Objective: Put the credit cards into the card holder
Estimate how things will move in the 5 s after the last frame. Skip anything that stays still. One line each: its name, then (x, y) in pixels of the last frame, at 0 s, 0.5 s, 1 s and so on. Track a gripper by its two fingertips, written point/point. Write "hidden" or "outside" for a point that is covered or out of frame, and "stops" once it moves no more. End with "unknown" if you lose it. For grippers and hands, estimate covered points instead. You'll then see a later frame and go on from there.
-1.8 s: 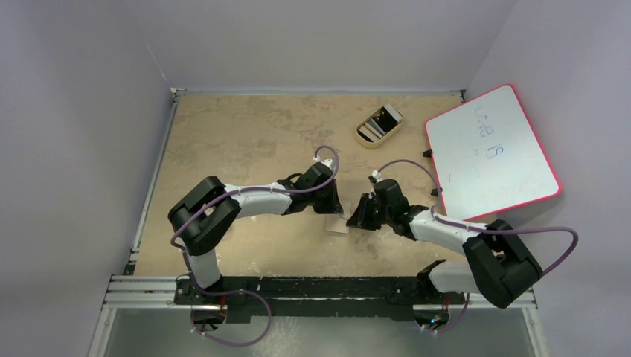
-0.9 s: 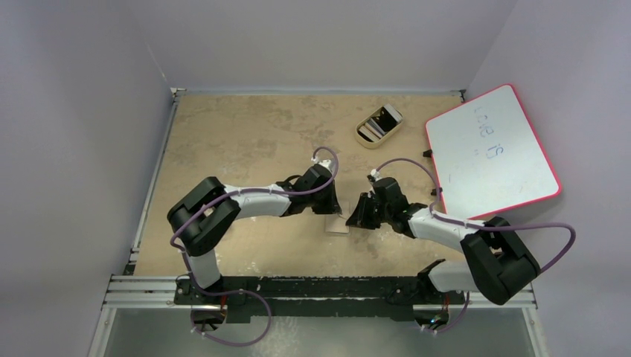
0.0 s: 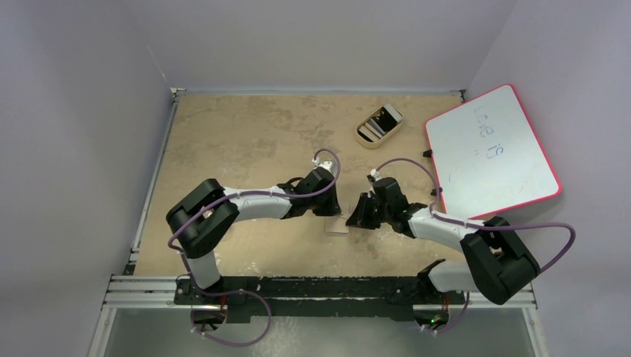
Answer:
robot's right gripper: (347, 223)/(348, 223) (347, 223)/(348, 223) (347, 223)/(348, 223) (347, 223)/(348, 223) (347, 222)/(348, 222) (347, 222)/(348, 222) (347, 222)/(348, 222) (347, 222)/(348, 222) (347, 222)/(348, 222) (346, 214)/(348, 214) (341, 209)/(342, 210)

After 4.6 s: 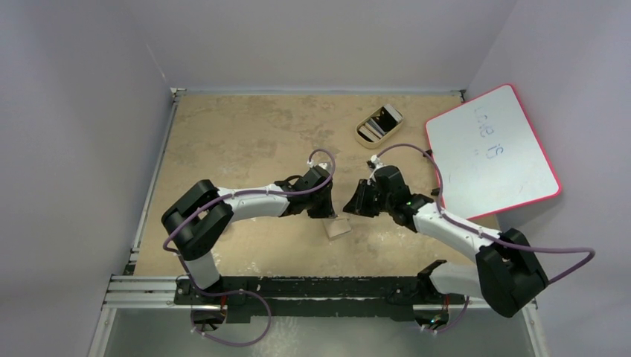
robot's left gripper: (334, 216)/(335, 216) (334, 216)/(335, 216) (334, 216)/(335, 216) (333, 217)/(333, 217) (329, 218)/(330, 218) (319, 216)/(322, 216) (310, 225)/(315, 224) (312, 222)/(316, 221) (315, 216)/(319, 214) (322, 217)/(324, 216) (321, 218)/(323, 218)
robot's right gripper: (345, 209)/(347, 209) (340, 212)/(342, 212) (337, 213)/(339, 213) (336, 215)/(336, 215) (333, 217)/(333, 217) (328, 220)/(328, 220) (328, 221)/(328, 221) (328, 227)/(328, 227) (334, 211)/(336, 211) (333, 218)/(335, 218) (331, 219)/(333, 218)

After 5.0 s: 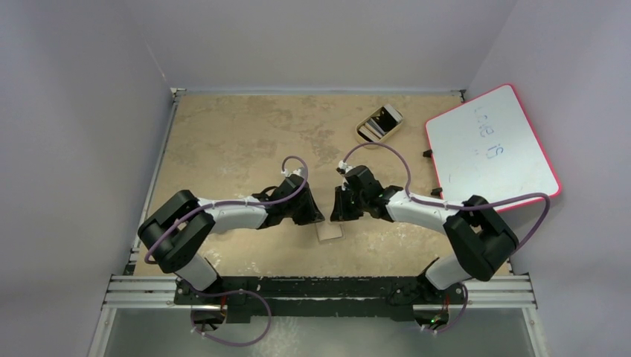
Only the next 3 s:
robot's left gripper: (321, 218)/(323, 218) (321, 218)/(323, 218) (321, 218)/(323, 218) (321, 219)/(323, 218) (319, 219)/(321, 218) (308, 205)/(312, 203) (269, 162)/(287, 158)
robot's right gripper: (331, 219)/(333, 219) (329, 221)/(330, 220) (330, 220)/(330, 220) (329, 223)/(329, 223) (328, 225)/(328, 225) (324, 213)/(330, 211) (340, 168)/(367, 166)

